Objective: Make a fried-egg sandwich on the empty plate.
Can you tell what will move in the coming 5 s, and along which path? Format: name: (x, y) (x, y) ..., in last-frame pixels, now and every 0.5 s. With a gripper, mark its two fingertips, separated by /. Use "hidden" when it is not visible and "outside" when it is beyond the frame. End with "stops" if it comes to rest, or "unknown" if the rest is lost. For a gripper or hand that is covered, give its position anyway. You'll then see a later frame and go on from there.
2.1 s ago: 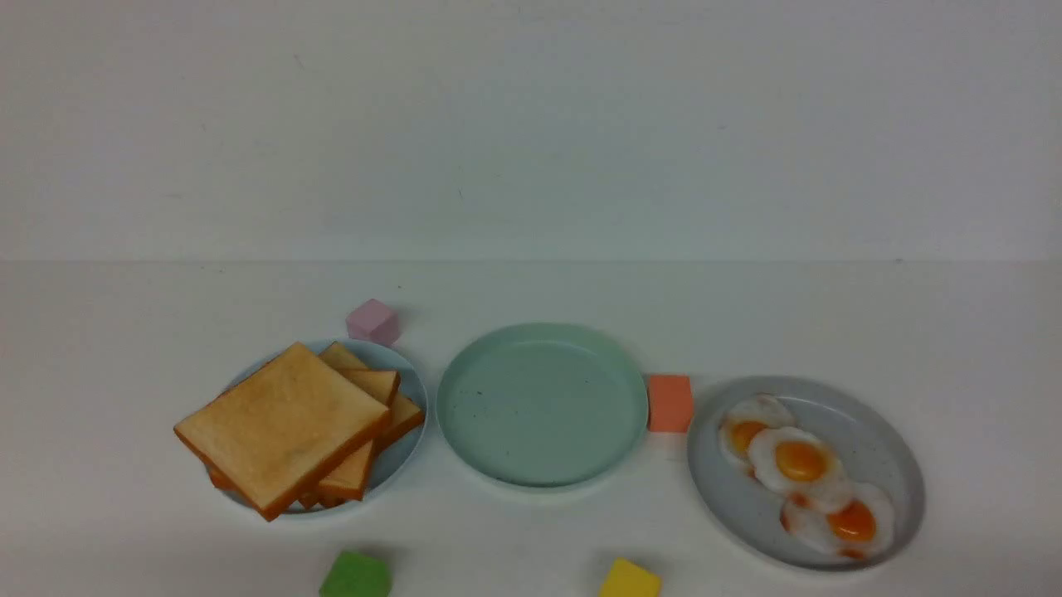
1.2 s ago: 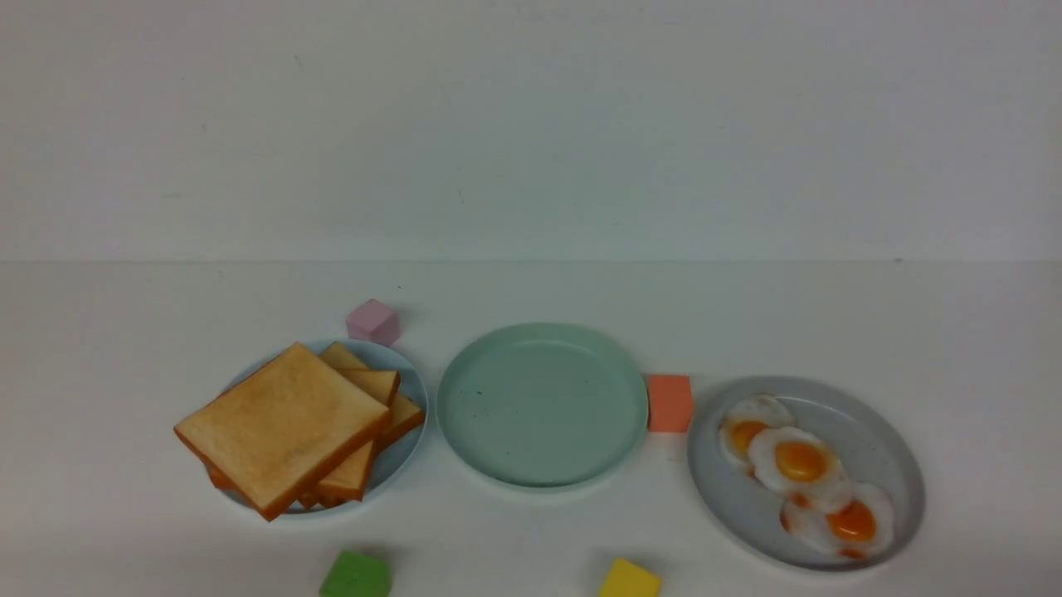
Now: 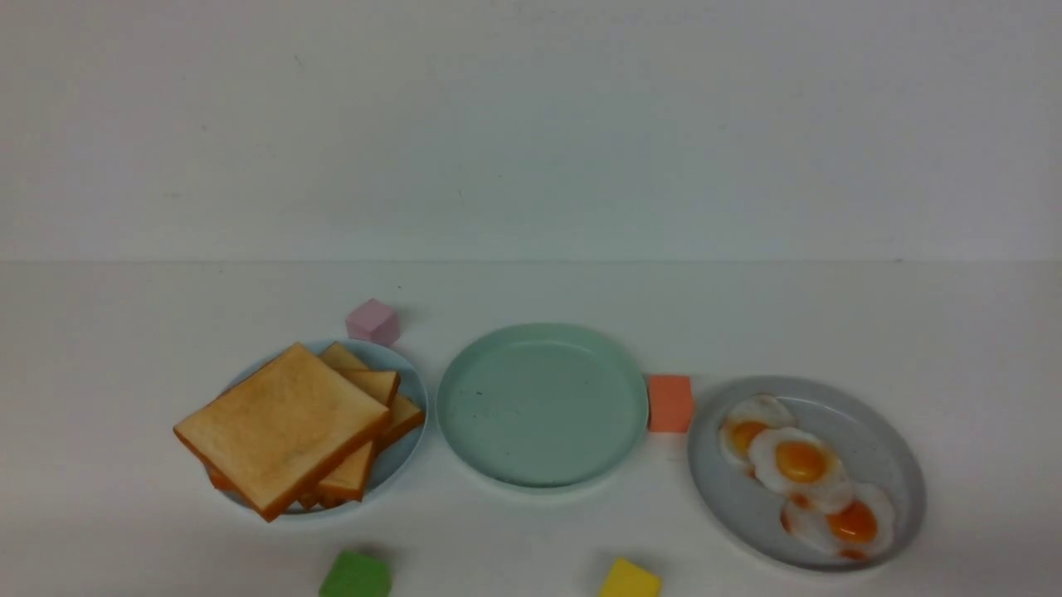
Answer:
toast slice: (282, 429) (282, 429) (282, 429) (282, 429) (285, 429) (290, 429) (295, 431) (299, 432) (284, 356) (370, 353) (482, 373)
robot's left gripper: outside outside outside (46, 474)/(84, 441) (187, 543)/(231, 501) (236, 493)/(277, 449) (247, 485)/(269, 461) (243, 471)/(259, 456) (234, 427)/(248, 415) (375, 329)/(387, 322) (510, 380)/(521, 377)
robot's right gripper: outside outside outside outside (1010, 508)/(1050, 505) (1004, 510)/(1045, 507) (1003, 511)/(1043, 507) (1002, 511)/(1042, 508) (1002, 511)/(1042, 508) (1001, 511)/(1041, 508) (991, 512)/(1029, 511)

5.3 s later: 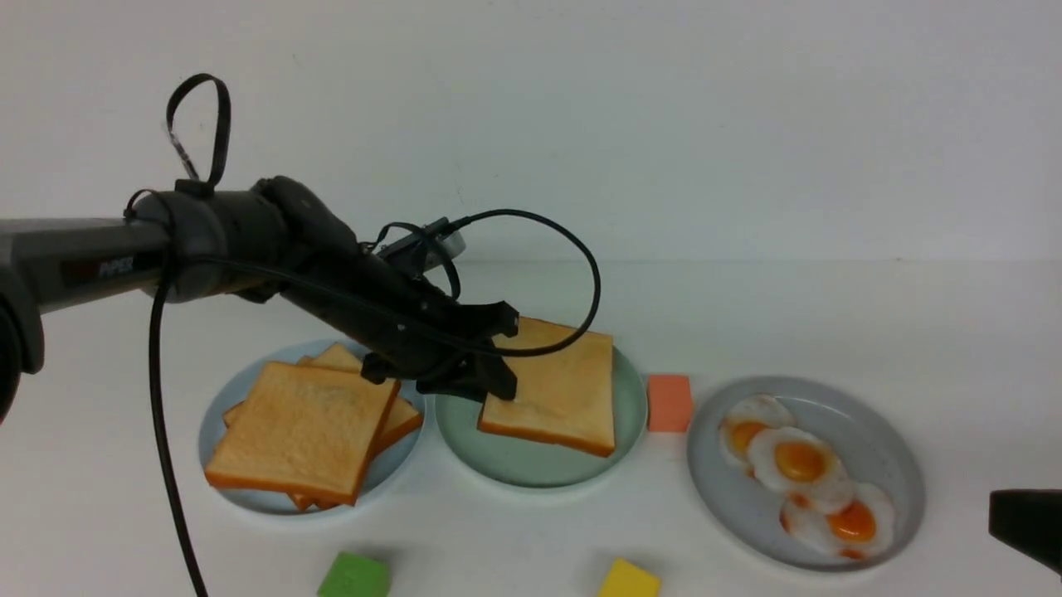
toast slice: (549, 385) (543, 399) (539, 408) stops
fried egg: (800, 464) (800, 464) (800, 464) (800, 464) (799, 465) (794, 465) (788, 462) (780, 440) (629, 375) (548, 366) (541, 386)
robot's left gripper: (503, 394)/(514, 391) (455, 410)/(508, 398) (353, 312)/(420, 312) (545, 458)/(555, 466) (664, 488)/(664, 488) (664, 489)/(664, 489) (662, 491)/(662, 491) (660, 486)/(661, 487) (489, 437)/(490, 438) (421, 448)/(423, 449) (420, 420)/(424, 422)
robot's right gripper: (991, 515)/(1030, 514) (941, 487)/(996, 487) (867, 429)/(926, 430) (868, 416)/(902, 411) (824, 434)/(854, 436) (802, 456)/(823, 460) (812, 464)/(814, 464) (809, 442)/(811, 442) (663, 343)/(666, 343) (563, 365)/(566, 364) (552, 355)/(581, 345)

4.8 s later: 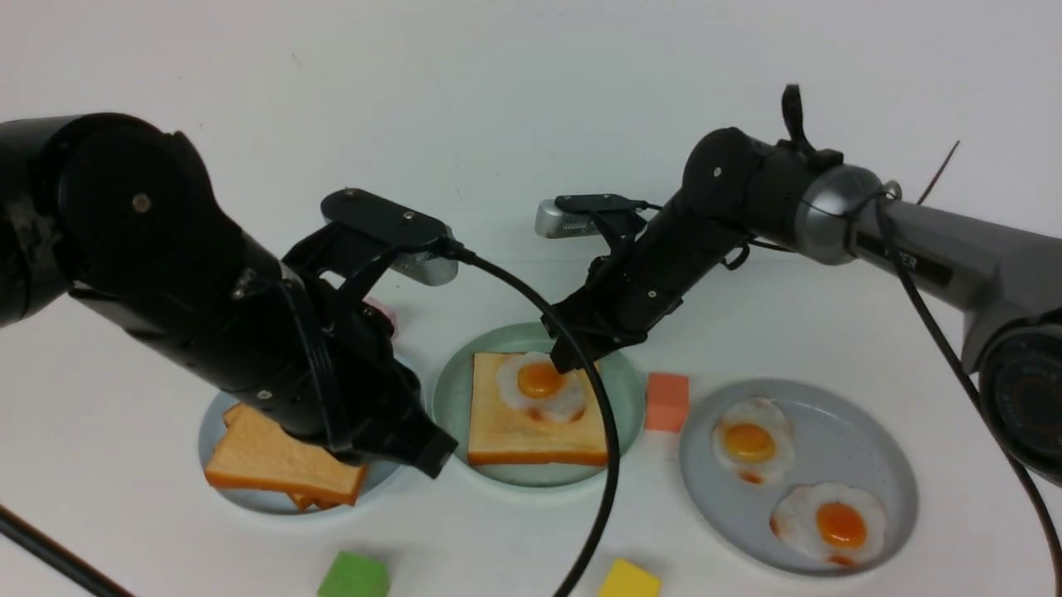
toast slice: (305, 434) (305, 434) (305, 434) (306, 434) (309, 434) (289, 360) (536, 323) (529, 373) (537, 354) (555, 375) (574, 366)
robot's left gripper: (419, 446)/(423, 448) (290, 385)/(295, 385) (135, 439)/(166, 418) (203, 477)/(256, 437) (224, 474)/(255, 453) (206, 386)/(232, 368) (467, 350)/(485, 329) (485, 412)/(495, 391) (494, 375)/(505, 355) (507, 406)/(518, 386) (494, 398)/(525, 349)
robot's right gripper: (556, 366)/(570, 362) (608, 201)/(642, 188) (739, 187)/(739, 187) (751, 280)/(751, 280) (748, 280)/(748, 280) (751, 281)/(752, 280) (754, 289)/(755, 288) (749, 286)/(752, 283) (748, 290)/(753, 286) (748, 295)/(754, 289) (750, 306)/(757, 298)

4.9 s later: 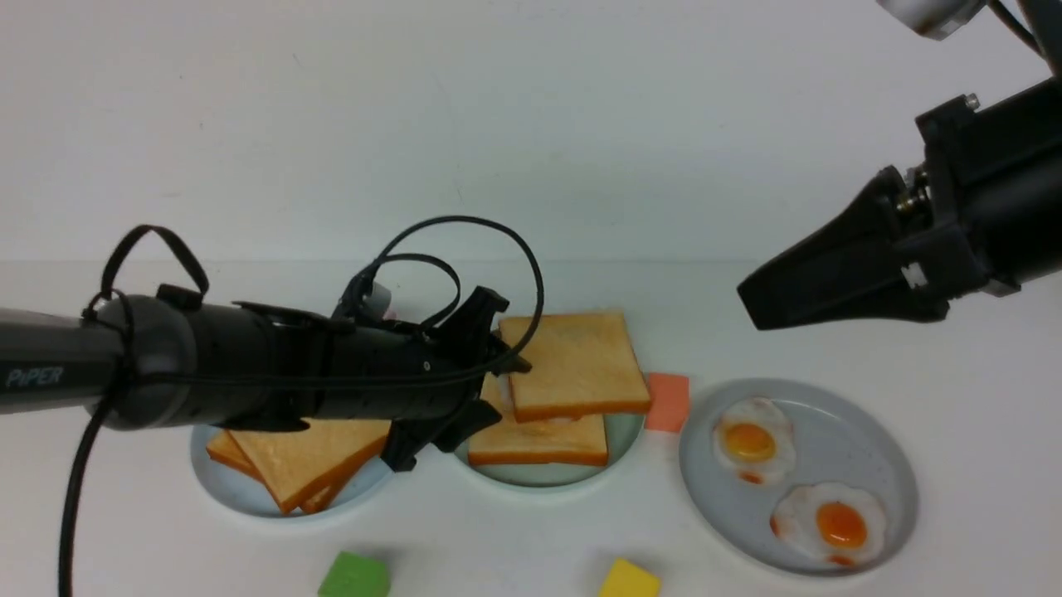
toast slice: (574, 365) (573, 367) (573, 368) (571, 362) (569, 353) (553, 355) (528, 374) (538, 383) (538, 391) stops
robot's left gripper: (501, 408)/(527, 364) (481, 391)/(521, 349) (504, 382)/(544, 352) (505, 416)/(542, 386) (518, 412)/(532, 401) (498, 359)/(511, 346) (483, 402)/(496, 390) (485, 427)/(498, 416) (461, 437)/(506, 402) (354, 466)/(415, 442) (480, 508)/(480, 508)
robot's right gripper: (749, 302)/(756, 295) (751, 313)/(759, 304) (746, 319)/(755, 308) (746, 320)/(756, 308) (744, 320)/(755, 307) (745, 321)/(756, 307) (745, 327)/(757, 312) (745, 329)/(758, 313) (745, 331)/(759, 314) (750, 334)/(764, 316) (914, 396)/(948, 386)

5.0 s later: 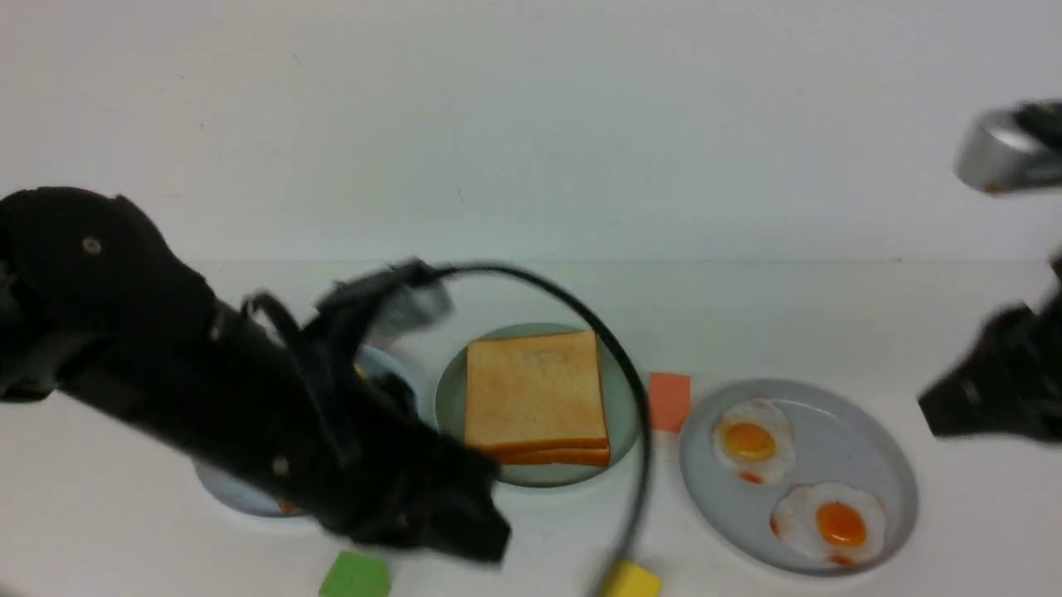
robot's left gripper: (490, 526)/(490, 526) outside outside outside outside outside outside stops
robot's right gripper: (922, 404)/(954, 394) outside outside outside outside outside outside outside outside outside outside

